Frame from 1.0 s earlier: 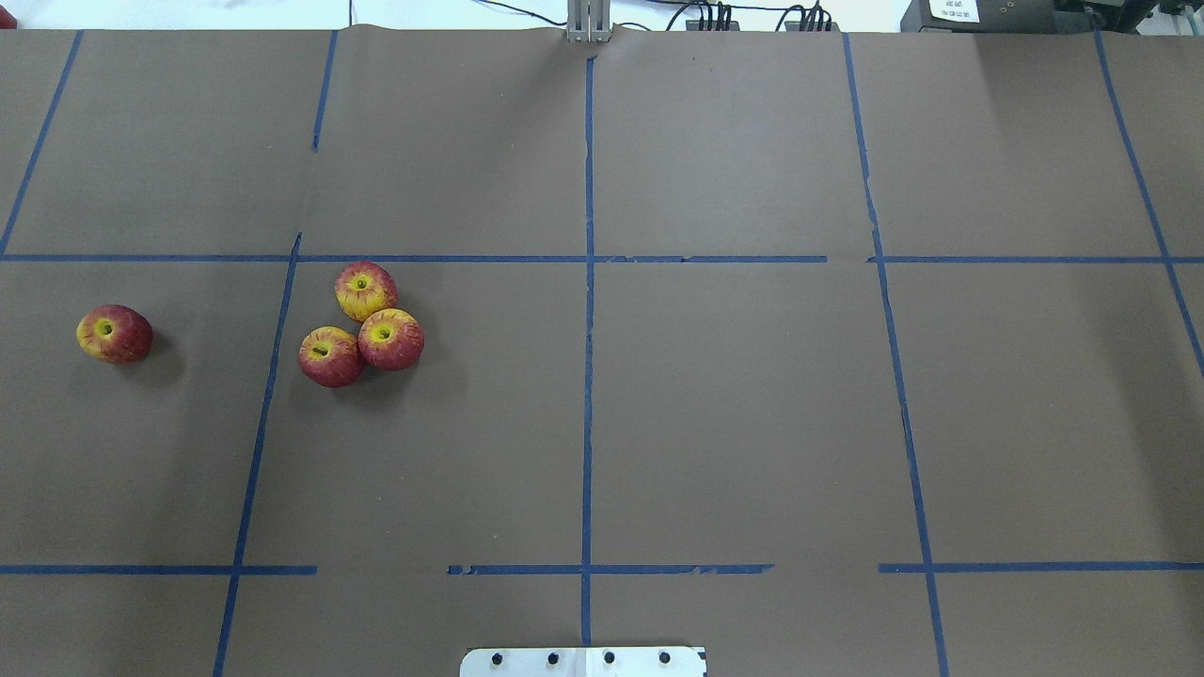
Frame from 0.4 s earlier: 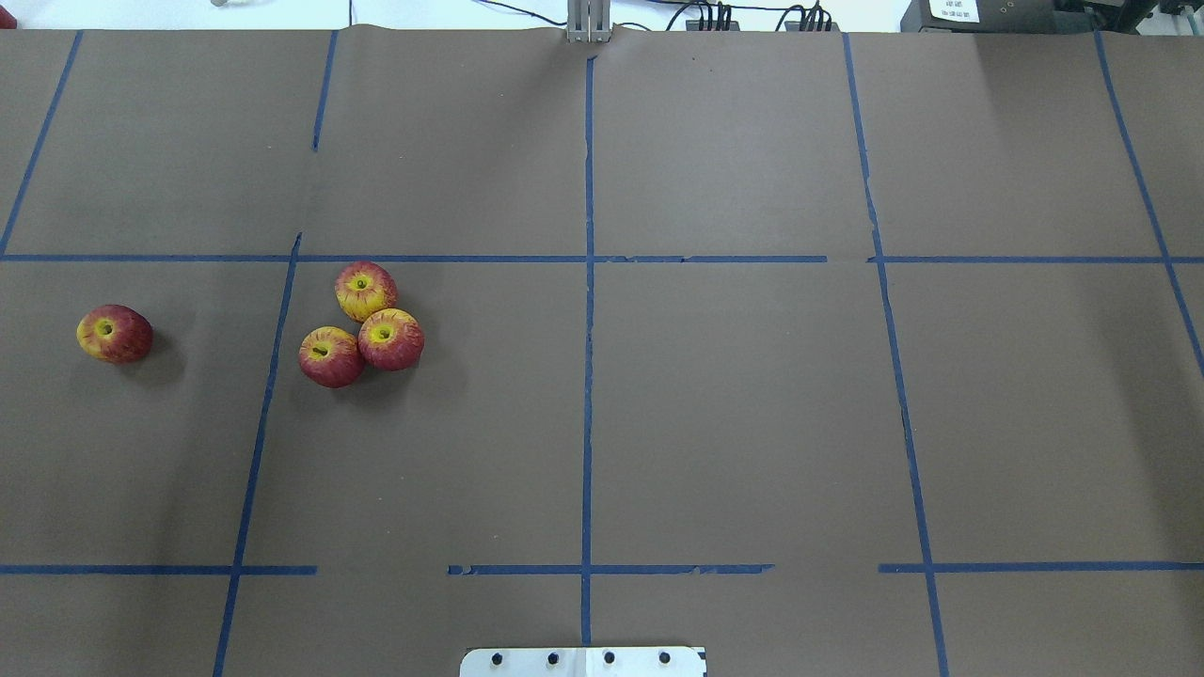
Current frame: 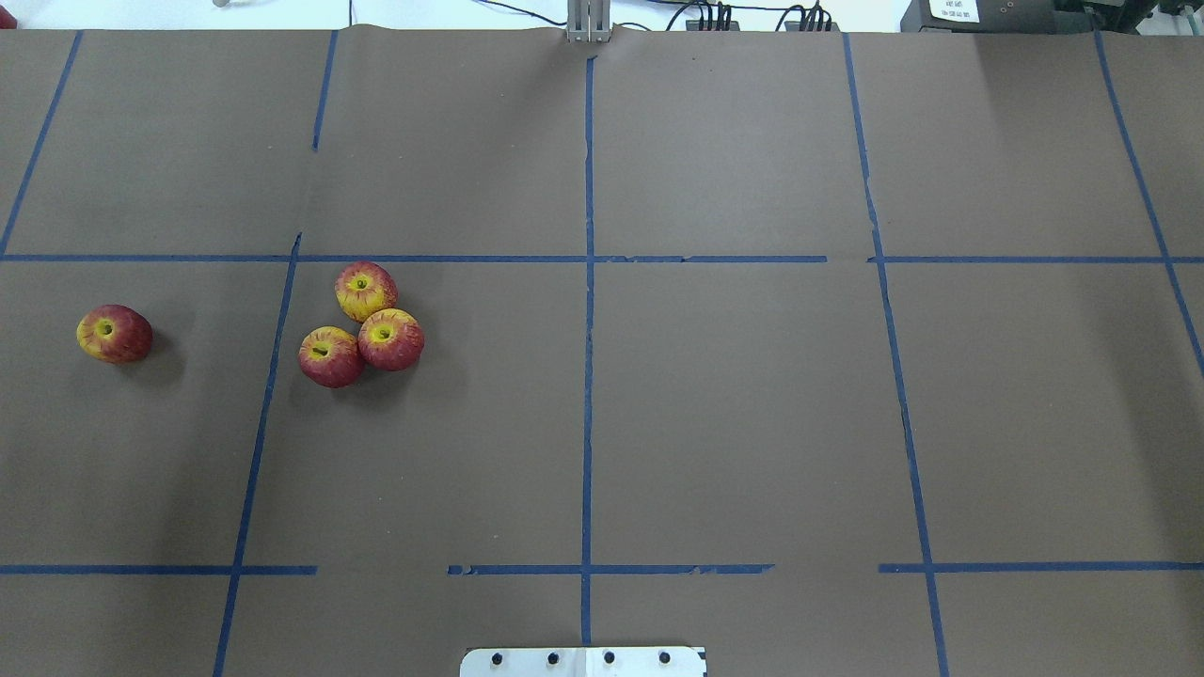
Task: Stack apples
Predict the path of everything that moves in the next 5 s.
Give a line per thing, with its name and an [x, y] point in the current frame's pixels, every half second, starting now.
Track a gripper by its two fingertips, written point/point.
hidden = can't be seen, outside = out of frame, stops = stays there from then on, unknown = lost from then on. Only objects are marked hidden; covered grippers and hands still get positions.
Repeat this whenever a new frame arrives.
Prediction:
red-yellow apple: [115, 335] [115, 335] [115, 335] [115, 335] [115, 335] [115, 335] [169, 308] [224, 281] [265, 283] [301, 295] [338, 306]
robot's left gripper: outside outside [10, 302]/[81, 297] [58, 316]/[129, 311] [75, 322]/[145, 319] [85, 334]/[151, 332] [119, 319]/[174, 318] [242, 284]/[296, 276] [315, 305]/[365, 296] stops

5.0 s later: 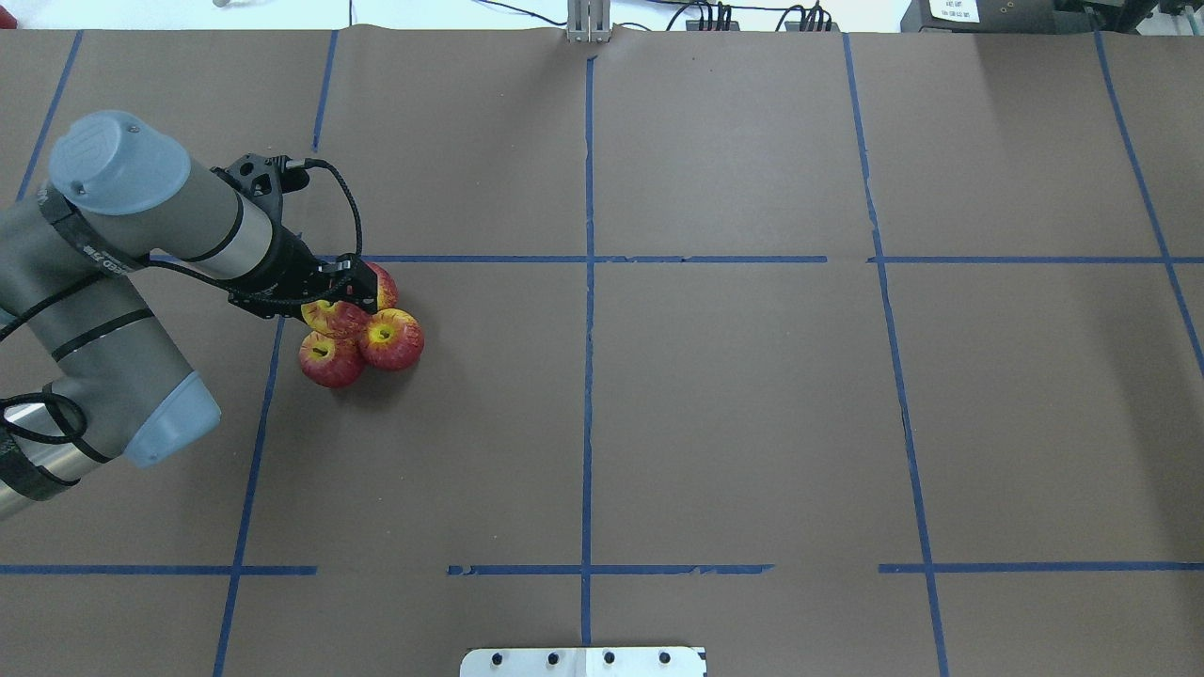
robot's left gripper: [313, 312]/[365, 303] [306, 310]/[371, 298] [244, 268]/[315, 258] [43, 272]/[118, 284] outside outside outside outside outside outside outside

